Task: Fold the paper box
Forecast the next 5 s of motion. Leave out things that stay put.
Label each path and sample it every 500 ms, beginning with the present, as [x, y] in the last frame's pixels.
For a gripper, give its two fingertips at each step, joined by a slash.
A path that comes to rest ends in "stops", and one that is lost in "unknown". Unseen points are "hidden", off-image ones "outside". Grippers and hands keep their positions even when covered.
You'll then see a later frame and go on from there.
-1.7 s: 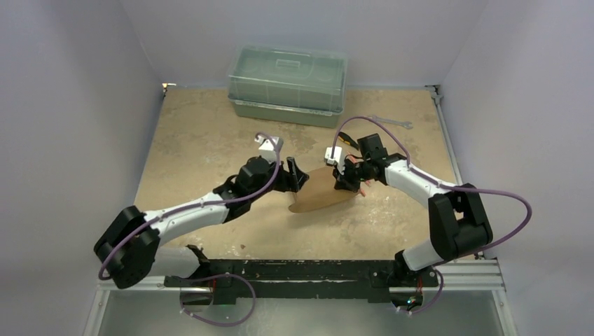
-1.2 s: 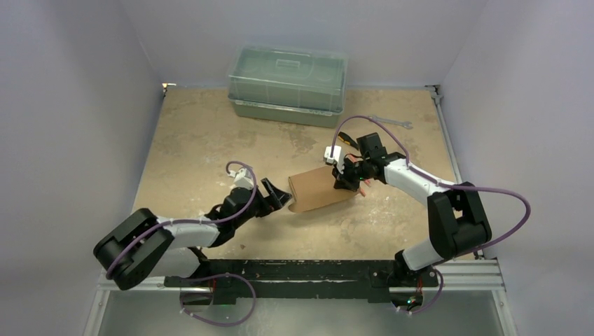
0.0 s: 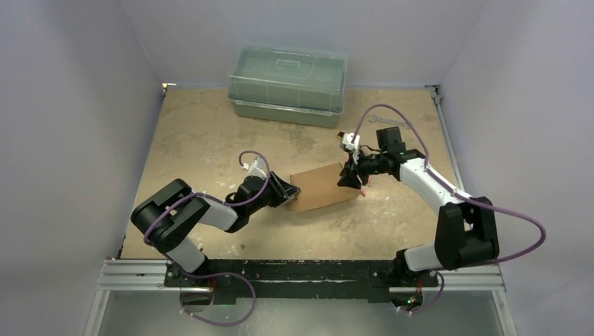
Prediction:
brown cardboard box: [324, 187] [324, 187] [325, 187] [326, 188] [329, 188] [329, 188] [329, 188] [328, 188] [326, 184] [326, 174] [323, 174]
robot's left gripper: [294, 191]/[298, 188] [295, 191]/[299, 188] [295, 191]/[300, 188] [289, 197]/[300, 191] [293, 196]/[302, 189] [299, 199]/[305, 189] [304, 193]/[307, 186] [302, 194]/[305, 187] [300, 192]/[301, 183] [302, 182]/[303, 171] [305, 186]/[305, 173]
robot's right gripper: [337, 183]/[340, 175] [344, 175]/[351, 171] [344, 175]/[347, 174] [345, 173]/[346, 173] [348, 172]/[348, 172] [348, 172]/[348, 172] [348, 172]/[348, 172] [348, 172]/[354, 170] [352, 188]/[353, 158] [339, 196]/[334, 167] [333, 193]/[329, 167]

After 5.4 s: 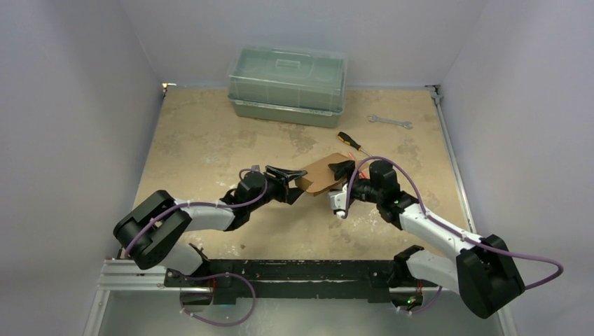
brown cardboard box: [324, 174] [326, 174] [320, 173] [312, 180] [314, 193] stops
robot's left gripper: [306, 185]/[306, 172] [306, 185]/[305, 172] [297, 186]/[294, 167] [260, 175]/[269, 167] [257, 192]/[272, 187] [263, 202]/[278, 195] [280, 204]/[299, 197] [285, 203]/[304, 196] [286, 203]/[306, 196] [286, 202]/[307, 196] [286, 188]/[302, 184]
robot's right gripper: [329, 189]/[327, 166] [328, 183]/[327, 170] [326, 180]/[327, 167] [318, 189]/[319, 175] [311, 192]/[314, 187] [309, 190]/[313, 191] [308, 188]/[312, 189] [308, 187]/[314, 188] [313, 182]/[323, 183] [326, 165]/[330, 162] [332, 184]/[332, 182]

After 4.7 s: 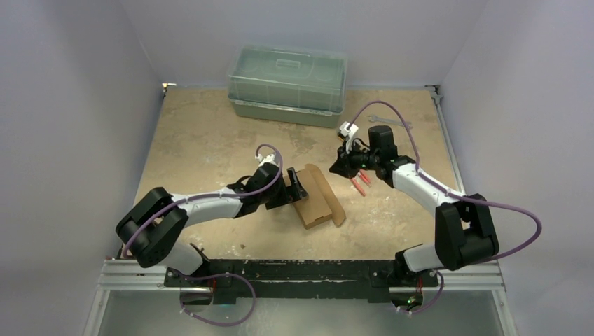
robot's left gripper: [286, 200]/[307, 194] [281, 192]/[287, 190] [283, 203]/[287, 202] [285, 190]/[288, 189] [271, 167]/[279, 166] [270, 184]/[288, 185] [277, 197]/[292, 197] [273, 199]/[287, 199] [272, 199]/[286, 200] [275, 199]/[292, 200] [279, 198]/[295, 200]
robot's right gripper: [330, 169]/[330, 168] [333, 187]/[334, 186] [325, 203]/[325, 202] [317, 212]/[317, 211] [329, 204]/[327, 188] [336, 244]/[323, 219] [319, 243]/[312, 232] [315, 236]/[312, 231] [315, 230]/[315, 229] [319, 227]/[319, 227] [319, 226]/[319, 226]

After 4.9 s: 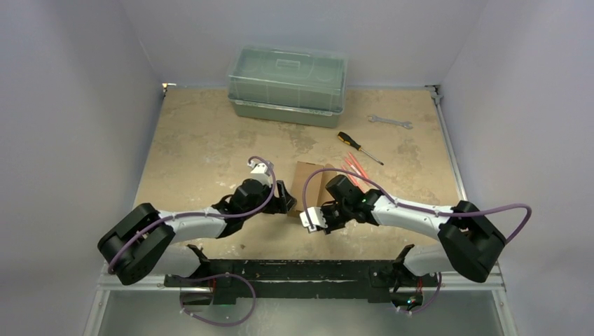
robot's right gripper: [319, 226]/[319, 226] [321, 223]/[321, 223] [322, 220]/[322, 219] [322, 214]/[322, 214] [321, 209]/[321, 209] stops

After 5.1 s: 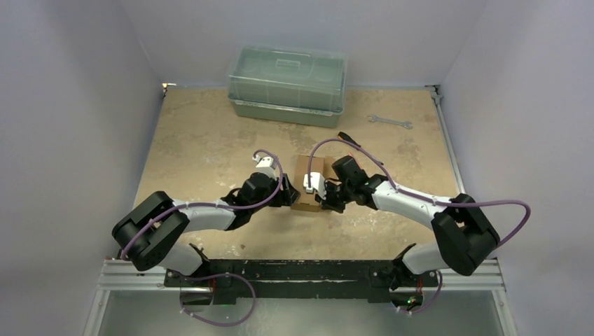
robot's left gripper: [285, 193]/[299, 193] [285, 193]/[299, 193] [285, 193]/[299, 193] [285, 193]/[299, 193] [287, 193]/[300, 194] [288, 192]/[301, 193] [279, 177]/[302, 181] [292, 165]/[307, 168] [279, 208]/[279, 208] [293, 212]/[294, 212] [276, 204]/[278, 204]
robot's right gripper: [321, 208]/[321, 207] [320, 207]/[321, 200] [332, 214]/[331, 206] [328, 212]/[328, 208] [326, 211]/[326, 211] [321, 210]/[322, 205] [339, 175]/[348, 161] [334, 147]/[336, 146] [328, 151]/[328, 151] [328, 159]/[328, 159] [325, 170]/[325, 170]

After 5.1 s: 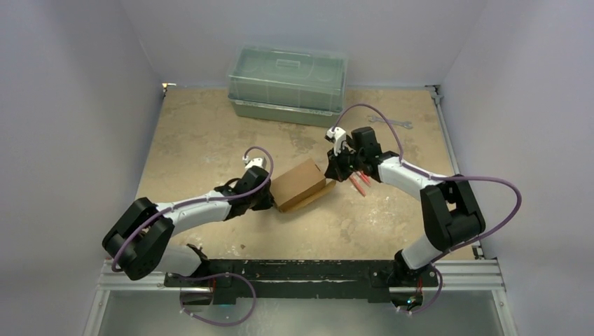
robot's left gripper: [271, 202]/[273, 201] [257, 185]/[262, 185] [251, 198]/[269, 196] [260, 192]/[274, 190] [264, 178]/[278, 178] [255, 159]/[277, 162] [303, 208]/[318, 226] [313, 201]/[324, 215] [319, 201]/[327, 213] [321, 206]/[324, 211] [323, 207]/[323, 208]
robot's right gripper: [324, 176]/[324, 176] [324, 181]/[330, 174] [322, 181]/[327, 166] [317, 181]/[324, 168] [322, 181]/[329, 166] [332, 187]/[335, 161] [337, 193]/[338, 167] [337, 193]/[338, 167] [337, 195]/[337, 170] stops

